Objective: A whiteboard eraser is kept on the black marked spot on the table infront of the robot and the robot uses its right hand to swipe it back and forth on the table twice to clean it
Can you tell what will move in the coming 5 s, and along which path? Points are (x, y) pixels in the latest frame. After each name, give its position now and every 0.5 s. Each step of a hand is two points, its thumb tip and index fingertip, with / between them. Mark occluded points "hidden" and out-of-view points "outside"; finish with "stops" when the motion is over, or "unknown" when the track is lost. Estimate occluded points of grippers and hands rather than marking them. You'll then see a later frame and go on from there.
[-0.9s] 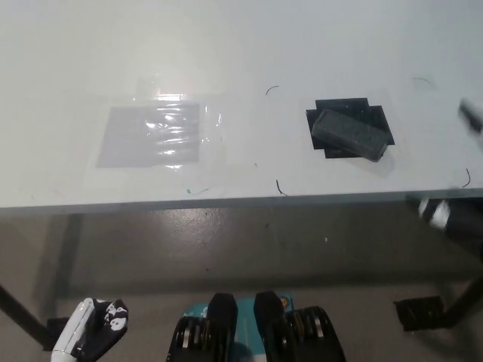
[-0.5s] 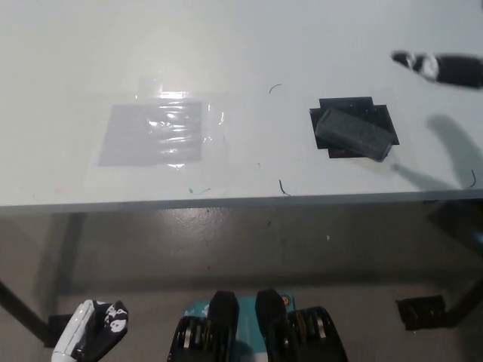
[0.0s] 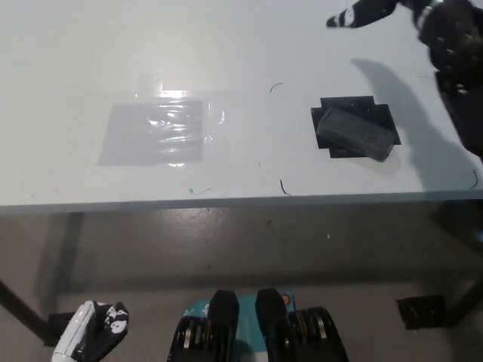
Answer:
dark grey whiteboard eraser: (355, 134) (355, 134) (355, 134) (355, 134) (355, 134) (357, 130) (363, 114) (350, 121) (324, 128) (207, 157) (219, 149)
right robot hand: (328, 24)/(355, 0) (329, 64)/(337, 11) (335, 101)/(336, 43) (340, 138)/(341, 85) (342, 156)/(346, 103) (344, 144)/(358, 105) (348, 124)/(369, 92) (333, 133)/(356, 96) (305, 142)/(329, 98) (192, 173)/(208, 128) (205, 164)/(216, 124)

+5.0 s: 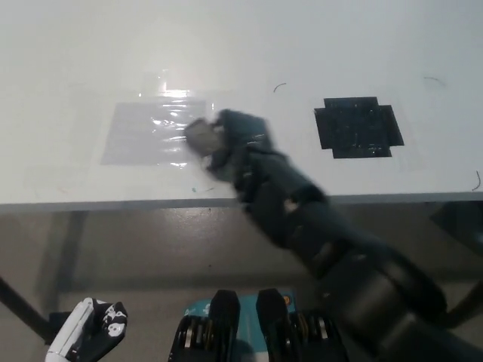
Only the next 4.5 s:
dark grey whiteboard eraser: (219, 149) (337, 129) (455, 129) (469, 130) (364, 133) (294, 134) (333, 128) (349, 124) (355, 123) (355, 123)
right robot hand: (205, 164)/(216, 124) (319, 140)/(337, 104) (434, 139)/(459, 106) (448, 140)/(478, 100) (344, 141)/(369, 104) (277, 142)/(296, 104) (309, 134)/(333, 85) (301, 114)/(335, 64) (288, 76)/(329, 25) (322, 118)/(361, 63)

